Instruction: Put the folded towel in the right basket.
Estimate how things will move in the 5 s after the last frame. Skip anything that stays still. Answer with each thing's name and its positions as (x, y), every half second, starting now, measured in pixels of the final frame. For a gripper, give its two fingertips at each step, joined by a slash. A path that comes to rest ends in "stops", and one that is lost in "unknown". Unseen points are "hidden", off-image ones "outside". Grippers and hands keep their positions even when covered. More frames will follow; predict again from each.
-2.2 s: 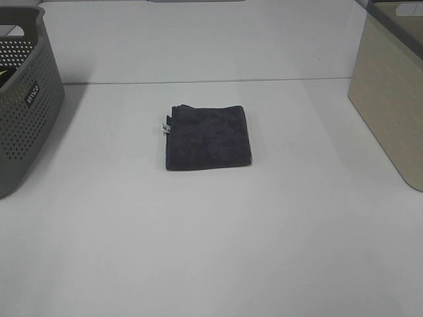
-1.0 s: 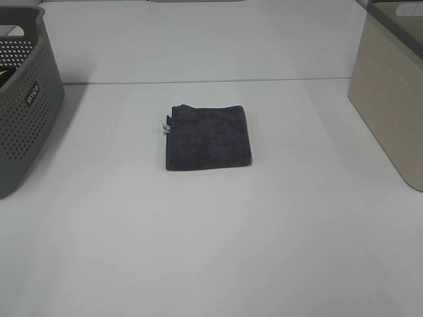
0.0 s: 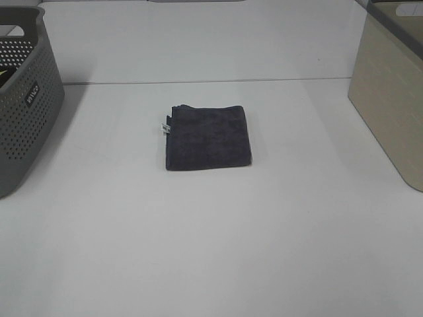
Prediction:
black robot gripper: outside outside outside outside outside (317, 9)/(358, 17) (280, 49)/(318, 57) (252, 91)/(284, 101) (235, 122)/(262, 134) (228, 128)/(249, 138) (225, 137)/(229, 137)

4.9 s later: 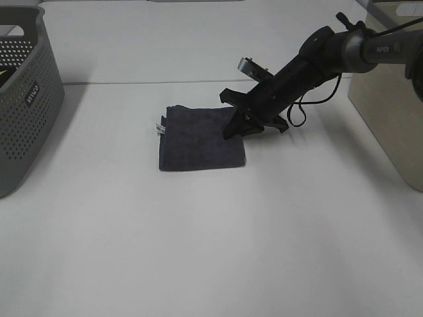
dark grey folded towel: (202, 139) (242, 80) (298, 20) (389, 22) hidden hidden hidden hidden hidden hidden hidden

